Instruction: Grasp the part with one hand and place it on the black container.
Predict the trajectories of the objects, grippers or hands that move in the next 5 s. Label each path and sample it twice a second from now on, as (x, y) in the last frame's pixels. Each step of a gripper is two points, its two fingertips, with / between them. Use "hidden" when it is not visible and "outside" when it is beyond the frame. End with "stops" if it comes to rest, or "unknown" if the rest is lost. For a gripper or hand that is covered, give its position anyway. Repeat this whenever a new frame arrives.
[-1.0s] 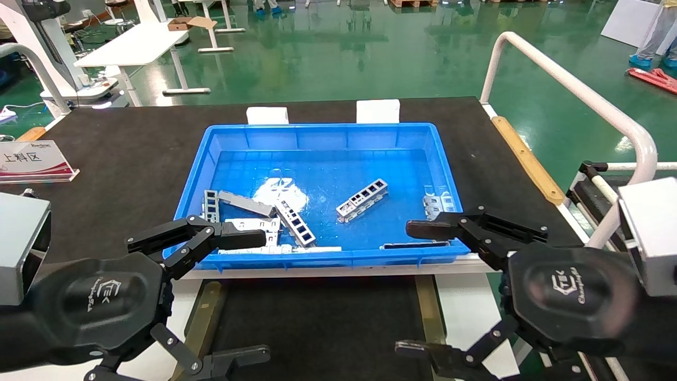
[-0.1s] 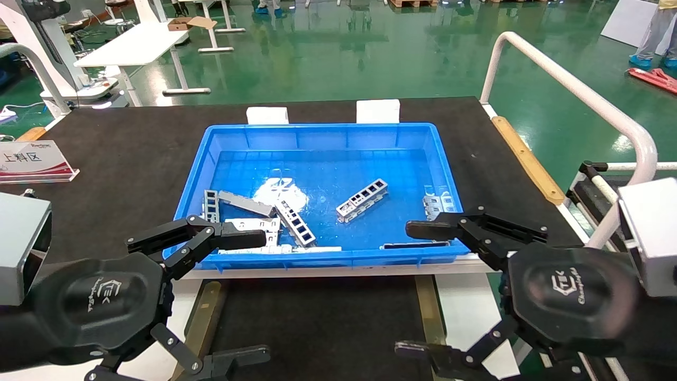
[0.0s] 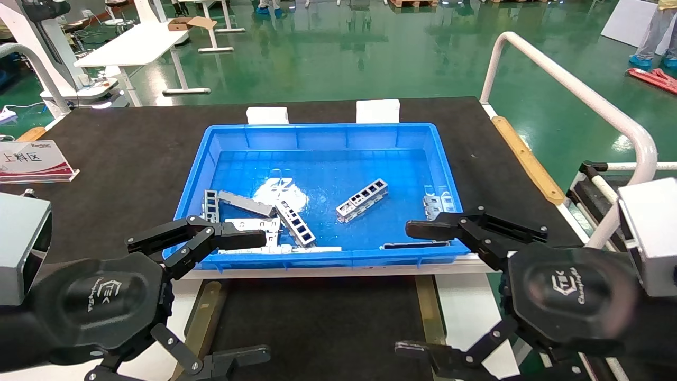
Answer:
perforated silver metal part: (362, 200) (362, 200) (362, 200) (362, 200) (362, 200) (362, 200) (362, 200) (362, 200) (362, 200) (363, 199) (372, 173)
robot's left gripper: (252, 346)/(251, 252) (253, 344)/(252, 251) (282, 320)/(275, 236) (343, 252)/(323, 196) (382, 196)/(356, 159) (377, 195)/(351, 164) (370, 205)/(344, 176) (369, 212)/(343, 185) (366, 213)/(345, 193) (361, 208)/(352, 199) (370, 179)/(364, 174)
robot's right gripper: (405, 348)/(407, 229) (405, 348)/(407, 229) (405, 348)/(407, 229) (405, 348)/(407, 229) (405, 348)/(407, 229) (405, 348)/(407, 229) (405, 348)/(407, 229) (403, 345)/(405, 230) (393, 328)/(396, 241) (384, 300)/(386, 263) (383, 285)/(383, 276)

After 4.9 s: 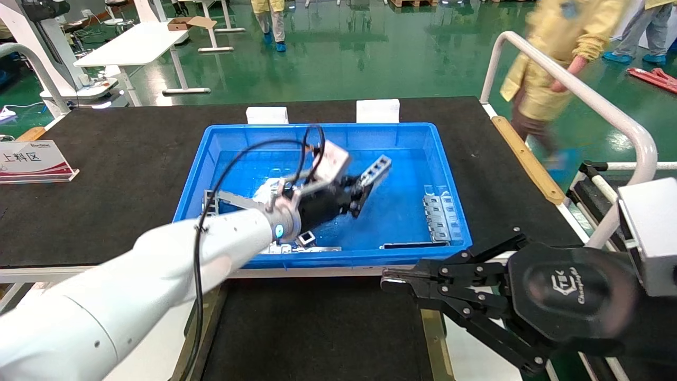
perforated silver metal part: (367, 180) (389, 147) (377, 203) (353, 307) (350, 320) (346, 330) (343, 323) stops
robot's left gripper: (367, 186)/(360, 181) (382, 166)/(376, 161) (364, 219)/(358, 212) (338, 320)/(334, 312) (340, 346)/(334, 342) (344, 333)/(338, 332) (341, 325)/(334, 326) (339, 324)/(332, 326) (338, 327)/(331, 328) (343, 326)/(330, 328) (352, 337)/(326, 333)
robot's right gripper: (383, 287)/(383, 275) (383, 284)/(383, 278) (383, 284)/(383, 278) (383, 284)/(383, 278) (383, 284)/(383, 278) (383, 284)/(383, 278) (383, 284)/(383, 278) (383, 284)/(383, 278) (383, 285)/(383, 277) (384, 299)/(386, 264) (393, 327)/(395, 242)

